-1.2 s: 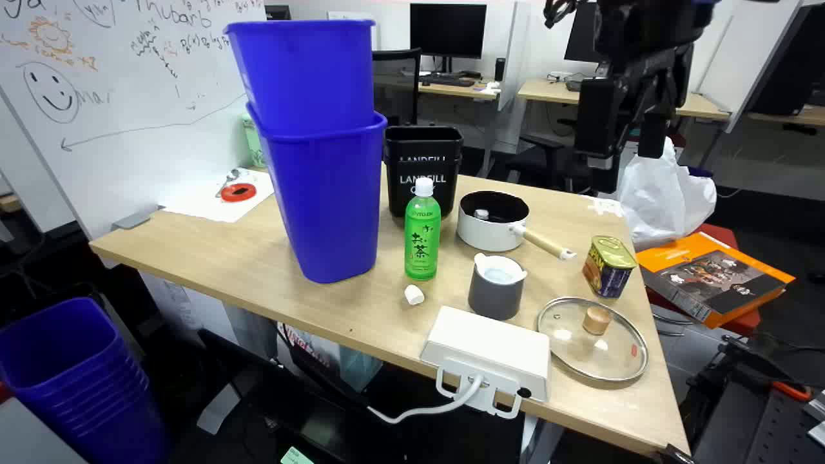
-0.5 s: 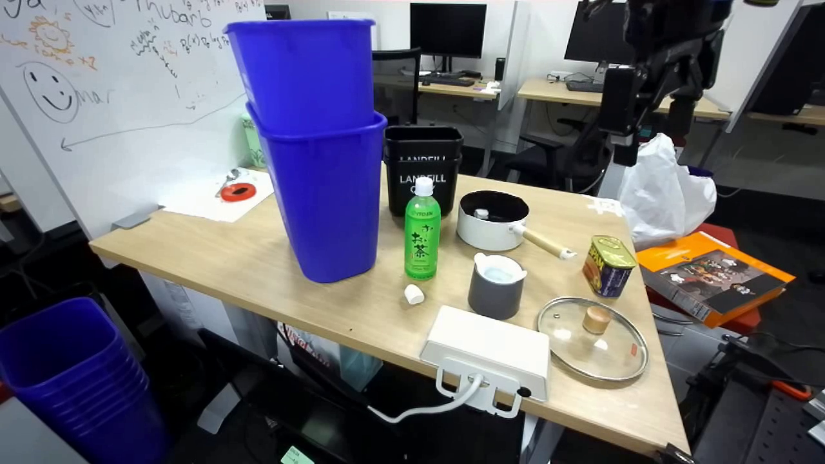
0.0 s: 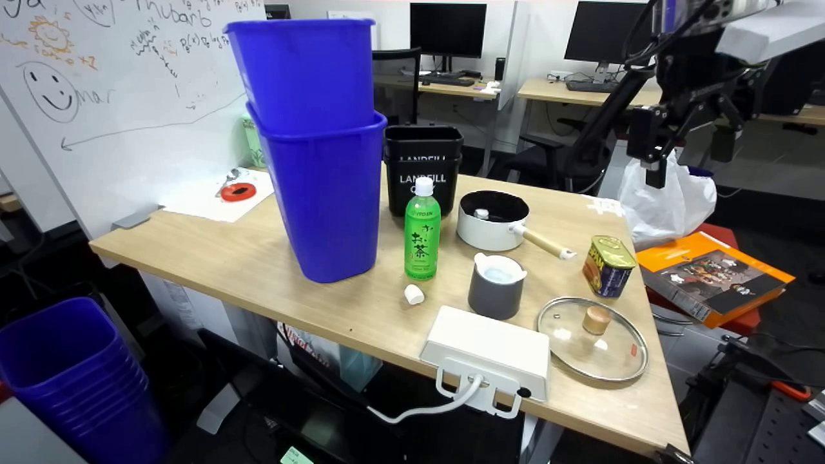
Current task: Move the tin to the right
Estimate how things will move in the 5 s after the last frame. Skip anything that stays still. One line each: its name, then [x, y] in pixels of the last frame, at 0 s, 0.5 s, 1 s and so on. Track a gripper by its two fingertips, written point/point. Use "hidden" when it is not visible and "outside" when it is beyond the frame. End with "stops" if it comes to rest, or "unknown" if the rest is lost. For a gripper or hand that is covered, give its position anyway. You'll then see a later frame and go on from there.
SPAM tin: [608, 267] [608, 267] [608, 267] [608, 267] [608, 267] [608, 267] [608, 266] [607, 265] [606, 264] [605, 244] [621, 231]
gripper: [715, 160]/[656, 184] [717, 160]/[655, 183] [699, 202]/[635, 211] [695, 233]/[632, 233] [689, 232]/[627, 231] [661, 248]/[609, 246] [645, 261]/[599, 261] [630, 261]/[597, 264] [619, 255]/[593, 256] [605, 229]/[581, 229] [638, 228]/[617, 226]

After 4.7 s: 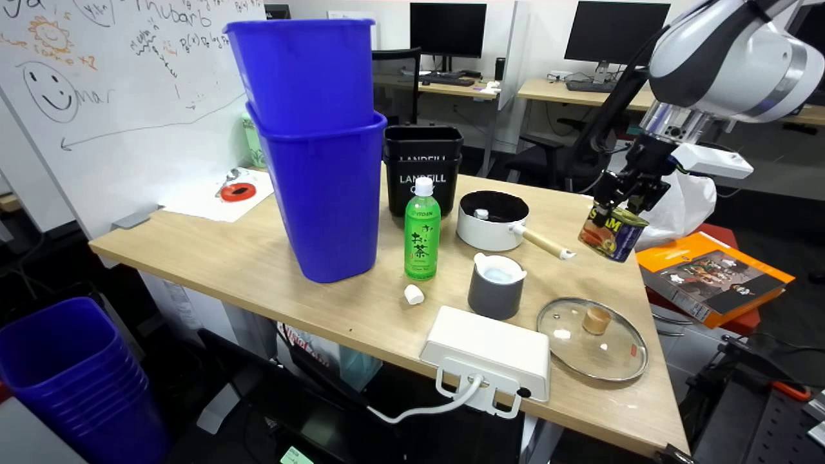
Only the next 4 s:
SPAM tin: [612, 232] [628, 231] [626, 231] [601, 231] [582, 219] [569, 210] stops
gripper: [620, 226]/[600, 225] [639, 226]/[618, 223] [635, 226]/[616, 224] [606, 228]/[597, 231] [584, 212]/[583, 219] [566, 199]/[567, 209] [561, 198]/[566, 210] [561, 192]/[569, 210] [561, 165]/[566, 183]

